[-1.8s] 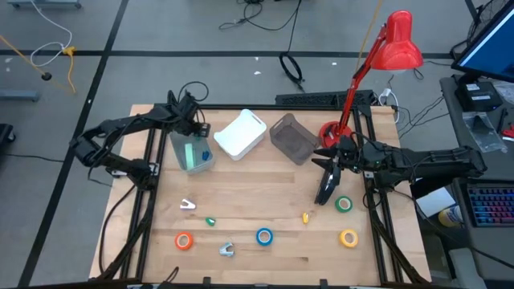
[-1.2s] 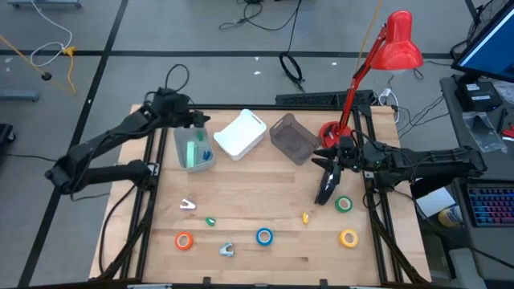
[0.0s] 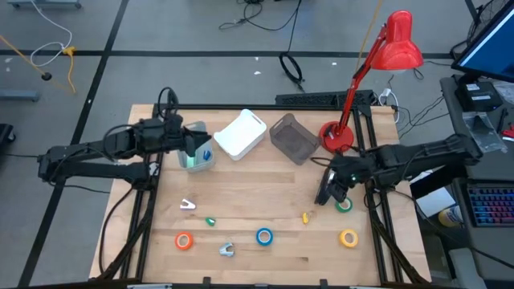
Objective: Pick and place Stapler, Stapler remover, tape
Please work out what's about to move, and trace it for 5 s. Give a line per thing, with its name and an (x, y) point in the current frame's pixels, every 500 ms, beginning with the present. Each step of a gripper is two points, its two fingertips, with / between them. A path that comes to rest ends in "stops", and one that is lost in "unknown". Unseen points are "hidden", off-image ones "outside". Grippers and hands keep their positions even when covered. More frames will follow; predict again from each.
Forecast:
black stapler: (326, 186) (325, 186) (325, 186) (326, 186) (327, 186) (328, 186) (328, 186) (320, 184) (307, 175) (294, 166) (281, 161)
robot's left gripper: (208, 133)/(211, 136) (207, 134)/(211, 138) (207, 134)/(211, 138) (207, 134)/(211, 138) (207, 134)/(211, 138) (207, 134)/(211, 138) (208, 133)/(211, 137) (208, 134)/(212, 137) (223, 148)/(225, 152) (243, 157)/(244, 162) (253, 160)/(255, 164)
robot's right gripper: (328, 190)/(331, 186) (336, 184)/(340, 183) (336, 186)/(345, 184) (332, 181)/(345, 180) (329, 180)/(340, 181) (332, 180)/(338, 180) (332, 178)/(336, 178) (323, 173)/(327, 174) (310, 164)/(312, 165) (298, 151)/(299, 151) (287, 147)/(288, 146)

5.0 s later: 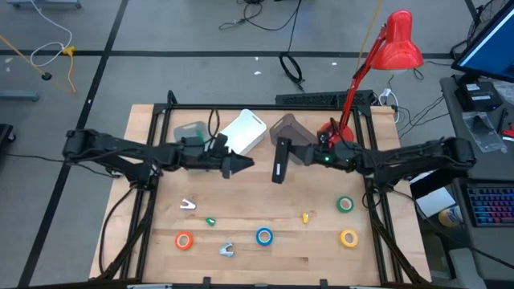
black stapler: (281, 161) (278, 145) (281, 133) (278, 131) stops
robot's left gripper: (253, 160)/(255, 164) (253, 155)/(256, 159) (250, 148)/(255, 154) (262, 143)/(268, 150) (258, 141)/(265, 148) (260, 142)/(267, 149) (257, 139)/(264, 146) (257, 144)/(265, 151) (259, 144)/(266, 152) (260, 141)/(267, 149) (259, 139)/(265, 147)
robot's right gripper: (287, 147)/(288, 146) (285, 133)/(287, 132) (290, 121)/(293, 120) (287, 120)/(290, 119) stops

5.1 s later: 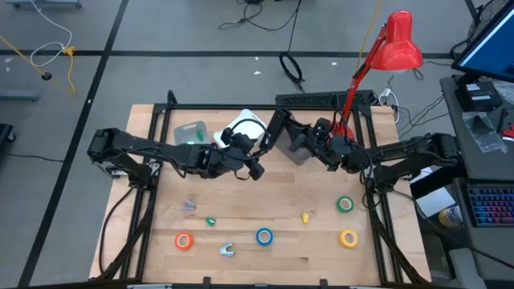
black stapler: (274, 131) (274, 132) (274, 132) (274, 132) (275, 132) (253, 132) (232, 132) (216, 133) (207, 136) (198, 140) (200, 140)
robot's left gripper: (258, 139)/(264, 146) (257, 137)/(268, 149) (260, 134)/(272, 150) (263, 134)/(274, 149) (267, 136)/(276, 147) (268, 138)/(274, 145) (246, 138)/(252, 143) (204, 141)/(212, 144) (195, 153)/(202, 152) (199, 151)/(205, 149) (201, 150)/(207, 148)
robot's right gripper: (284, 120)/(287, 119) (284, 120)/(286, 119) (284, 120)/(286, 119) (284, 120)/(286, 119) (284, 120)/(286, 119) (284, 121)/(286, 120) (281, 122)/(285, 119) (279, 124)/(284, 120) stops

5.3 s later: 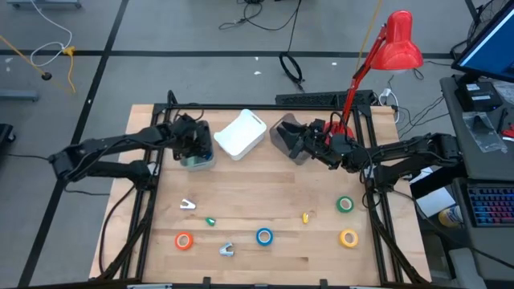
robot's left gripper: (204, 152)/(210, 150) (202, 152)/(212, 148) (201, 150)/(212, 146) (202, 145)/(207, 144) (198, 140)/(204, 139) (198, 134)/(205, 133) (205, 133)/(212, 132) (205, 132)/(211, 131) (207, 130)/(210, 130) stops

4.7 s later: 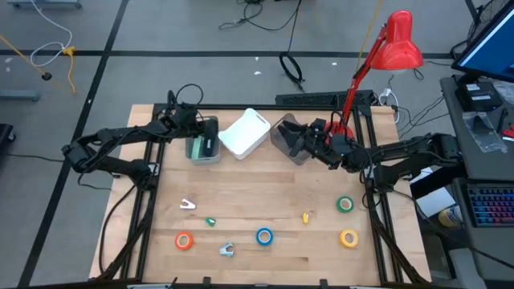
robot's left gripper: (209, 129)/(209, 129) (209, 129)/(209, 129) (206, 128)/(206, 128) (209, 121)/(209, 121) (214, 133)/(214, 133) (220, 162)/(223, 164) (208, 171)/(211, 173) (207, 199)/(208, 203) (209, 214)/(209, 219) stops

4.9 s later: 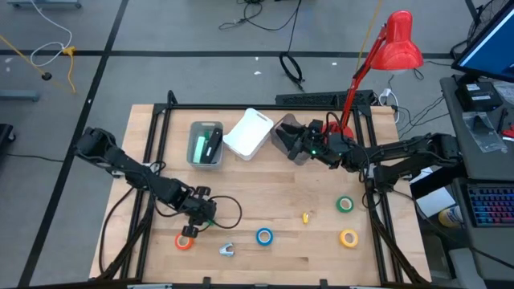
robot's left gripper: (209, 216)/(207, 222) (212, 213)/(208, 225) (214, 216)/(210, 227) (215, 220)/(212, 227) (215, 218)/(215, 221) (218, 176)/(219, 179) (207, 139)/(209, 141) (206, 131)/(209, 132) (208, 128)/(211, 129) (208, 125)/(215, 129) (216, 119)/(222, 124)
robot's right gripper: (276, 129)/(281, 125) (276, 129)/(281, 125) (276, 129)/(281, 125) (276, 129)/(281, 125) (276, 129)/(281, 125) (276, 130)/(280, 126) (276, 130)/(280, 126) (276, 130)/(280, 126) (276, 130)/(280, 125) (276, 130)/(280, 126) (272, 142)/(275, 136)

